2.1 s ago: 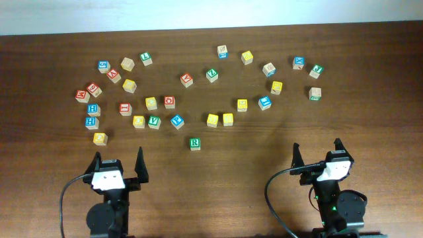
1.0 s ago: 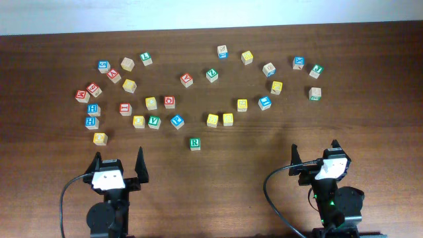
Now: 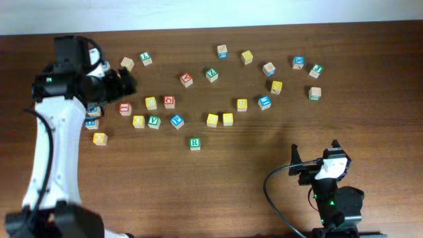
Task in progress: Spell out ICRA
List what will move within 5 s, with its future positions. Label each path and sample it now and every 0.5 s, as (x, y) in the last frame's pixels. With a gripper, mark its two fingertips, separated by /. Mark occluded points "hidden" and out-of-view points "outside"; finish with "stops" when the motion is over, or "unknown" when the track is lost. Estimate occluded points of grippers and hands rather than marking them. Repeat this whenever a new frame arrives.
red letter I block: (126, 109) (126, 109) (123, 108) (120, 106) (127, 116) (141, 133) (156, 151) (171, 145) (179, 143) stops
robot's left gripper: (102, 99)/(134, 86) (112, 103)/(138, 102) (121, 111)/(132, 112) (115, 113)/(121, 112) (129, 99)/(134, 96) (131, 110)/(136, 107) (154, 164)/(158, 159) (168, 155)/(169, 149) (179, 151)/(181, 143) (179, 152)/(182, 138) (163, 130)/(173, 110)

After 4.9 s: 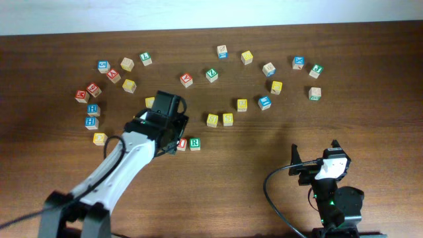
yellow letter C block: (151, 103) (151, 103) (151, 103) (151, 104) (153, 104) (153, 101) (167, 83) (194, 118) (213, 139) hidden hidden
robot's left gripper: (172, 143)/(180, 122) (129, 116)/(153, 106) (127, 91)/(148, 86) (141, 104)/(160, 101) (147, 104)/(155, 103) (149, 102)/(155, 101) (165, 83)/(171, 81) (188, 111)/(194, 111) (210, 137)/(216, 136) (206, 140)/(213, 140) (204, 143)/(216, 143)

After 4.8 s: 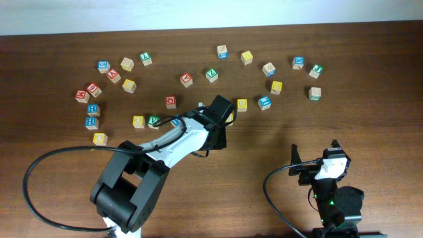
robot's left gripper: (206, 142)/(215, 142) (205, 119)/(218, 118) (154, 93)/(186, 85) (157, 100)/(187, 91) (115, 101)/(145, 88) (155, 103)/(186, 95) (117, 112)/(147, 97) (120, 114)/(149, 99) (121, 113)/(150, 97) (122, 113)/(150, 97) (125, 115)/(153, 99)
robot's right gripper: (294, 146)/(327, 143) (294, 146)/(327, 143) (294, 146)/(327, 143) (294, 146)/(327, 143) (294, 146)/(327, 143) (294, 146)/(327, 143) (294, 146)/(327, 143) (273, 167)/(300, 138) (276, 168)/(309, 132) (268, 104)/(293, 87) (260, 113)/(283, 115)

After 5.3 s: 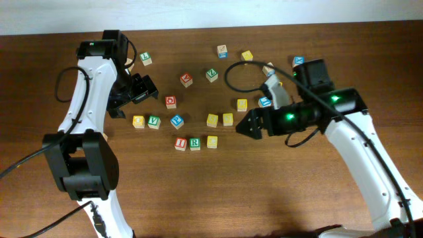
robot's left gripper: (126, 117)/(154, 100) (124, 120)/(152, 104) (131, 113)/(161, 101) (107, 118)/(136, 104) stops
robot's right gripper: (237, 130)/(259, 127) (216, 151)/(240, 138) (214, 146)/(238, 133) (207, 142)/(231, 134) (201, 116)/(229, 108) (189, 132)/(207, 129) (191, 145)/(204, 143) (188, 147)/(201, 144) (189, 146)/(200, 144) (193, 147)/(198, 146) (231, 115)/(237, 115)

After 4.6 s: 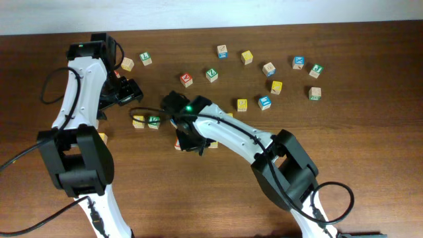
yellow letter C block: (212, 141) (208, 142) (204, 142) (200, 142) stops
robot's left gripper: (107, 119)/(136, 104) (107, 118)/(136, 103) (107, 118)/(136, 103) (107, 118)/(136, 103) (107, 118)/(136, 103) (107, 118)/(136, 104) (140, 81)/(170, 75) (111, 104)/(138, 89) stops
robot's right gripper: (192, 146)/(198, 144) (238, 123)/(244, 123) (221, 145)/(226, 145) (208, 147)/(213, 146) (211, 142)/(220, 141) (195, 110)/(225, 103) (248, 79)/(274, 82) (170, 58)/(196, 46) (178, 84)/(194, 73) (179, 83)/(188, 78) (183, 83)/(189, 80)

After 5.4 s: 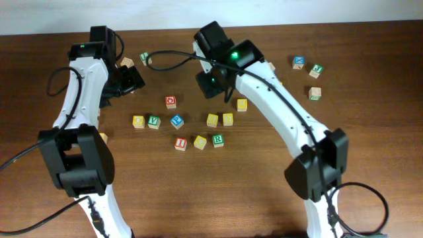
red letter A block: hidden (252, 131) hidden (239, 136) (239, 136) (239, 136) hidden hidden hidden (236, 140) (232, 140)
robot's right gripper: (208, 87)/(213, 84) (247, 133)/(252, 132) (230, 143)/(242, 143) (235, 135)/(258, 118) (241, 134)/(255, 109) (239, 139)/(248, 114) (236, 145)/(243, 126) (235, 144)/(241, 130) (234, 143)/(240, 135) (227, 137)/(235, 137) (224, 135)/(232, 136)

